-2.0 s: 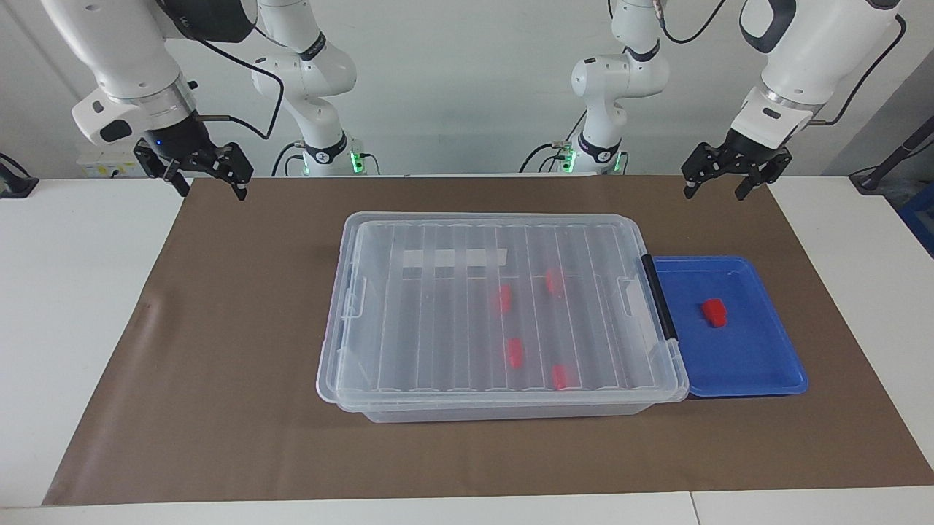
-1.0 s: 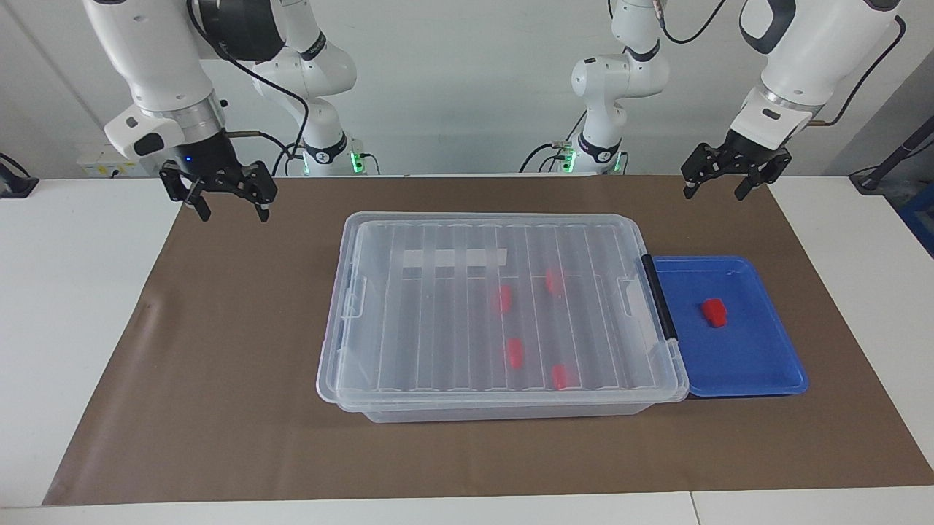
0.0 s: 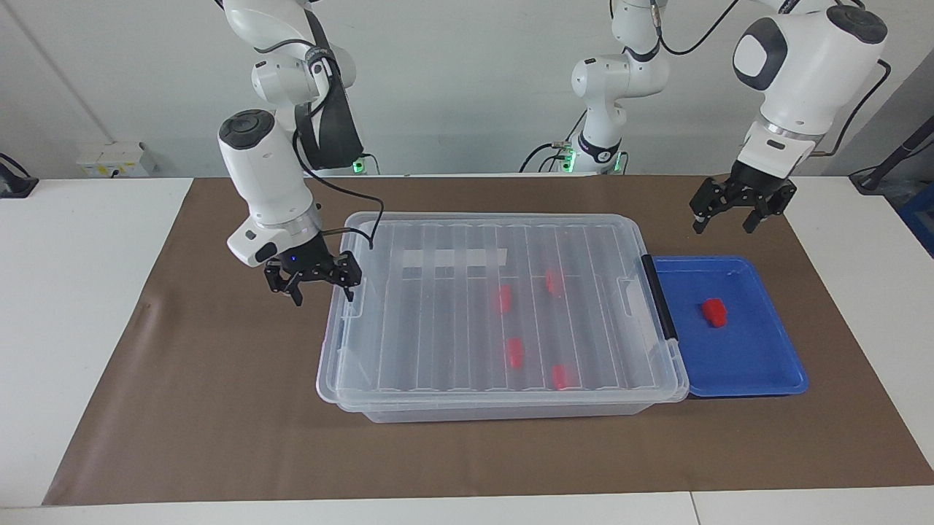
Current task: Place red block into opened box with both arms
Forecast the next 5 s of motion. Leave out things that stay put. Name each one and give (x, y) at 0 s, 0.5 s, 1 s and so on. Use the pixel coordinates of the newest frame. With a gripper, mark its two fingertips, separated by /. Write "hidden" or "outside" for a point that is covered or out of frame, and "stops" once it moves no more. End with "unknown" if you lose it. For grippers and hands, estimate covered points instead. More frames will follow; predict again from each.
clear plastic box lid: (496, 305) (489, 305) (470, 306) (452, 306) (437, 305) (435, 305) (435, 305) (430, 305) (412, 305) (397, 305) (384, 305)
red block: (714, 312) (714, 312) (714, 312) (714, 312) (714, 312) (715, 313) (725, 304) (728, 278) (700, 268) (692, 267) (677, 266)
robot's left gripper: (710, 240)/(755, 237) (716, 263)/(760, 259) (725, 291)/(765, 285) (712, 314)/(750, 308) (702, 320)/(737, 314) (708, 320)/(725, 318) (714, 312)/(728, 310) (726, 282)/(742, 279) (681, 271)/(696, 266) (681, 271)/(696, 266) (672, 271)/(686, 265)
robot's right gripper: (301, 303)/(348, 299) (288, 304)/(335, 302) (267, 306)/(315, 306) (245, 303)/(293, 305) (223, 294)/(270, 299) (222, 294)/(269, 298) (237, 302)/(285, 305) (234, 304)/(282, 307) (215, 303)/(264, 307) (197, 301)/(247, 306) (186, 299)/(237, 305)

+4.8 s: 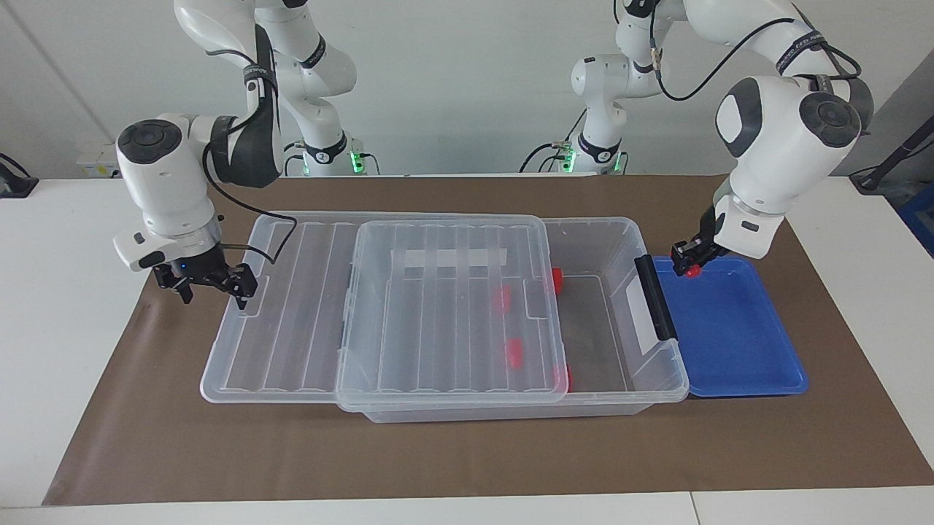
red block: (692, 267) (653, 264) (621, 278) (601, 294) (591, 317) (587, 325) stops
robot's left gripper: (680, 271)/(695, 266) (644, 269)/(658, 263) (607, 288)/(621, 282) (589, 311)/(603, 305) (582, 331)/(595, 326) (581, 334)/(595, 329) (572, 335)/(606, 321) (576, 325)/(610, 310) (582, 297)/(617, 279) (618, 240)/(660, 223) (698, 230)/(745, 219)
robot's right gripper: (189, 299)/(240, 305) (183, 296)/(234, 302) (185, 256)/(236, 261) (175, 194)/(226, 200) (179, 194)/(230, 199) (181, 194)/(232, 199) (181, 194)/(232, 199) (181, 194)/(232, 199) (181, 194)/(232, 199) (182, 195)/(232, 199) (198, 201)/(222, 203)

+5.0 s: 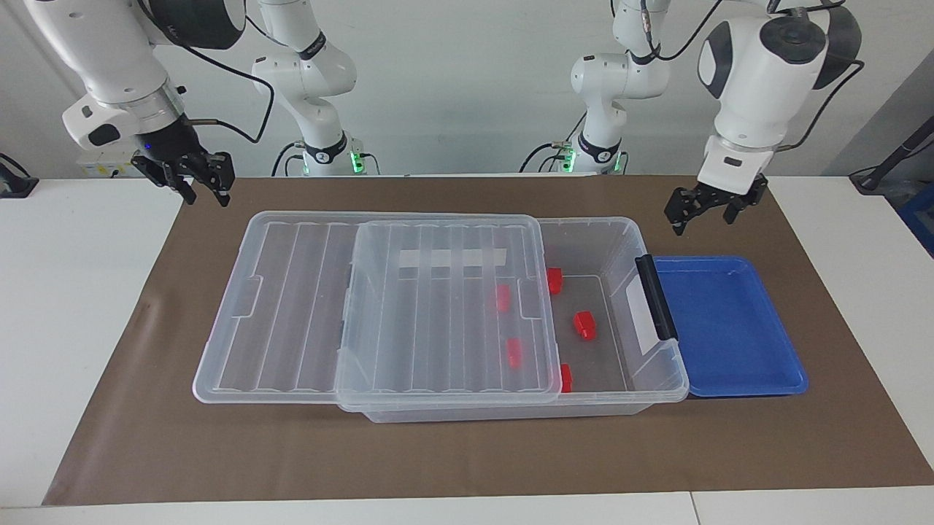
clear plastic box lid: (379, 305) (379, 305) (379, 305) (384, 305) (404, 305) (427, 305) (463, 305) (489, 305) (494, 305) stops
robot's left gripper: (700, 229)/(747, 219) (708, 222)/(756, 213) (708, 221)/(756, 211) (704, 219)/(752, 210) (699, 219)/(745, 211) (690, 218)/(734, 212) (689, 218)/(733, 212) (695, 214)/(740, 209) (710, 188)/(758, 182) stops
robot's right gripper: (198, 201)/(222, 203) (200, 227)/(201, 227) (196, 296)/(196, 296) (210, 316)/(210, 316) (239, 317)/(240, 317) (270, 316)/(271, 316) (306, 312)/(307, 312) (325, 309)/(326, 308) (327, 307)/(328, 307) (331, 306)/(332, 305) (303, 303)/(316, 300)

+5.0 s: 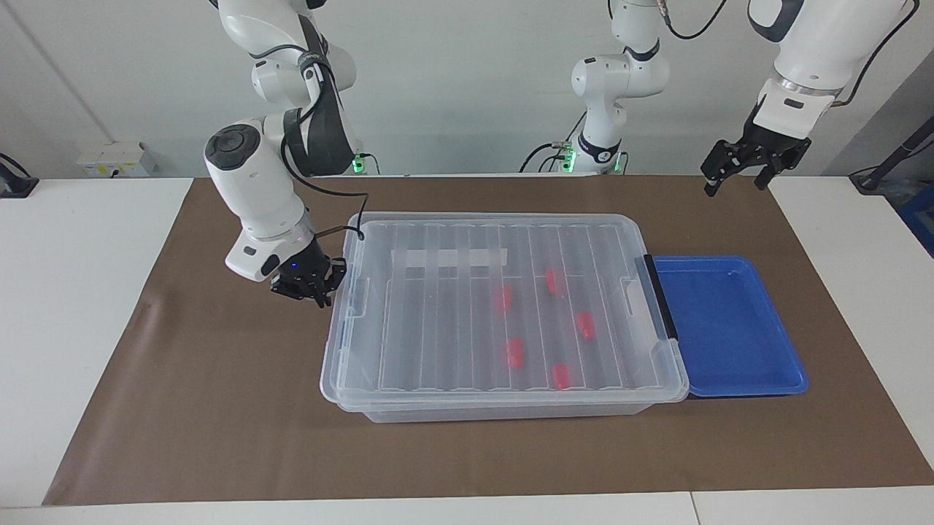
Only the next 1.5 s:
robot's right gripper: (300, 303)/(315, 299) (223, 245)/(274, 246) (184, 197)/(235, 202) (190, 196)/(242, 198)

